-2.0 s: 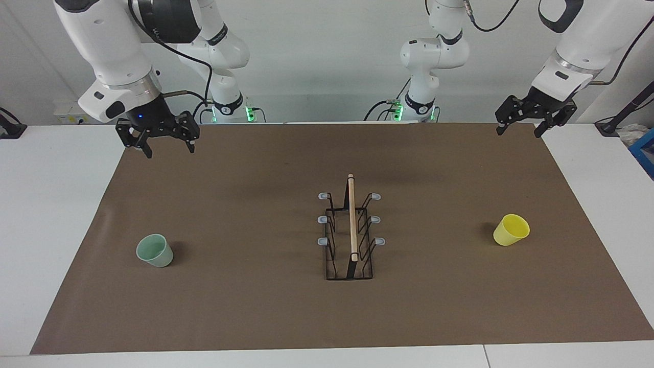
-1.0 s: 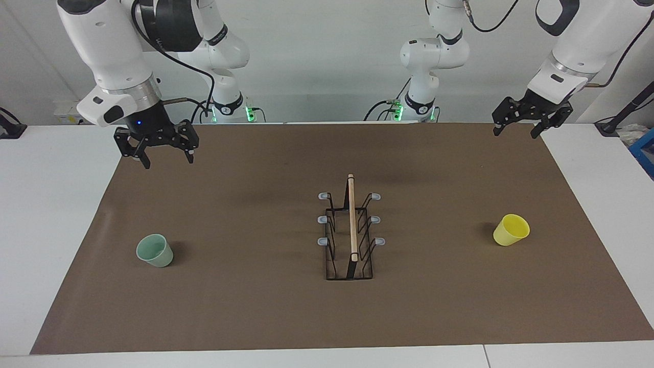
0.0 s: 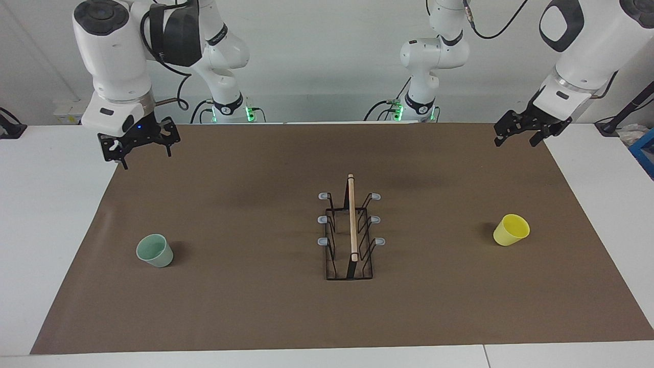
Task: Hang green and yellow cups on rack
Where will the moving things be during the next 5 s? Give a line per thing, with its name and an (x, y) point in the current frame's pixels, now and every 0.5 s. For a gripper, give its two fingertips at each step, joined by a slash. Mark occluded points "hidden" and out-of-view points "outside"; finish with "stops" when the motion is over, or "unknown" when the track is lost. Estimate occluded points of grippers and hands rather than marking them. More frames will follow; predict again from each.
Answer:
green cup: (154, 250) (154, 250) (154, 250) (154, 250) (154, 250) (154, 250) (154, 250) (154, 250) (150, 247) (149, 245) (153, 235)
robot's left gripper: (502, 153)/(533, 151) (524, 185)/(536, 170) (537, 218)/(534, 193) (554, 238)/(541, 212) (554, 243)/(535, 218) (536, 242)/(516, 218) (522, 245)/(501, 223) (516, 249)/(494, 226) (511, 250)/(495, 234) (523, 257)/(508, 241) (513, 244)/(510, 228)
robot's right gripper: (124, 165)/(159, 148) (114, 168)/(134, 143) (156, 204)/(162, 178) (177, 238)/(177, 212) (188, 252)/(186, 227) (175, 261)/(171, 237) (168, 265)/(162, 242) (160, 267)/(152, 246) (155, 266)/(149, 251) (155, 265)/(150, 250) (162, 251)/(164, 235)

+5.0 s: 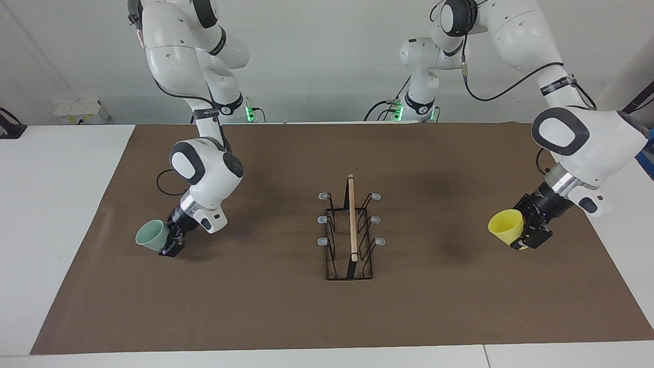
green cup: (153, 235) (155, 217) (199, 195) (223, 187) (252, 176) (257, 166) (282, 169) (313, 180) (321, 191) (330, 198) (328, 198)
yellow cup: (509, 228) (506, 205) (468, 198) (443, 199) (412, 198) (399, 203) (390, 204) (379, 199) (373, 195) (372, 202) (372, 202)
robot's left gripper: (513, 243)/(510, 228) (497, 212)/(504, 200) (470, 211)/(481, 204) (435, 209)/(450, 207) (403, 205)/(420, 205) (391, 212)/(408, 213) (385, 215)/(402, 215) (371, 208)/(388, 208) (362, 197)/(386, 196) (376, 190)/(405, 187) (452, 177)/(486, 177)
robot's right gripper: (162, 251)/(165, 234) (171, 222)/(180, 205) (195, 209)/(209, 191) (233, 201)/(247, 182) (262, 193)/(274, 171) (263, 180)/(274, 157) (303, 178)/(316, 156) (319, 196)/(331, 176) (334, 203)/(347, 185) (335, 209)/(347, 191) (332, 210)/(344, 192)

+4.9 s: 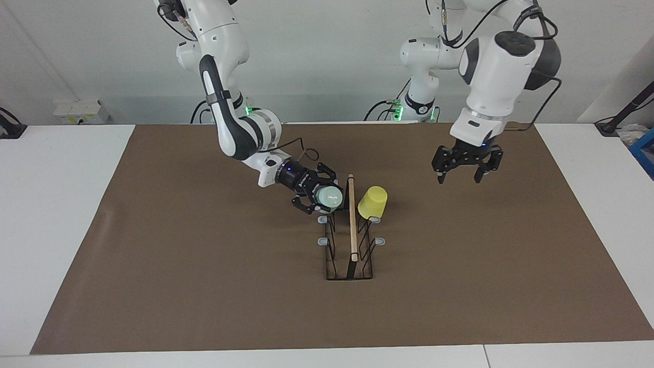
robot's left gripper: (444, 180)/(478, 180) (489, 152)/(525, 156) (493, 145)/(529, 150) (494, 142)/(529, 145) stops
robot's right gripper: (332, 210)/(344, 193) (331, 208)/(342, 191) (331, 210)/(342, 193) (331, 210)/(342, 193) (331, 210)/(342, 193) (331, 210)/(342, 193) (328, 212)/(341, 193) (319, 218)/(338, 195) (317, 203)/(338, 180) (308, 205)/(330, 183) (282, 213)/(300, 191)

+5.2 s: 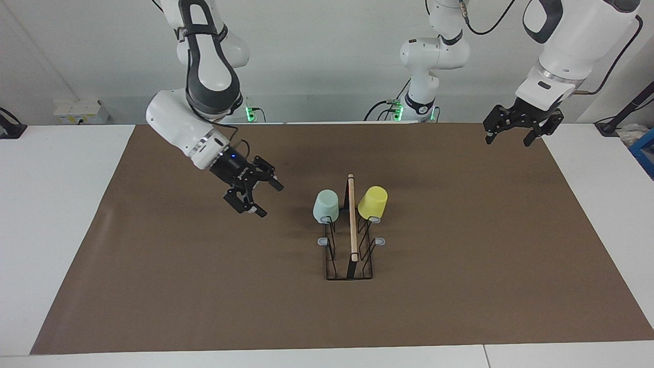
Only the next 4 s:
robot's right gripper: (266, 214)/(282, 191) (222, 192)/(238, 163) (201, 174)/(226, 149) (173, 166)/(204, 147) (157, 159)/(192, 145) (149, 155)/(186, 145) (145, 156)/(182, 147) (156, 156)/(193, 149) (158, 156)/(195, 149)

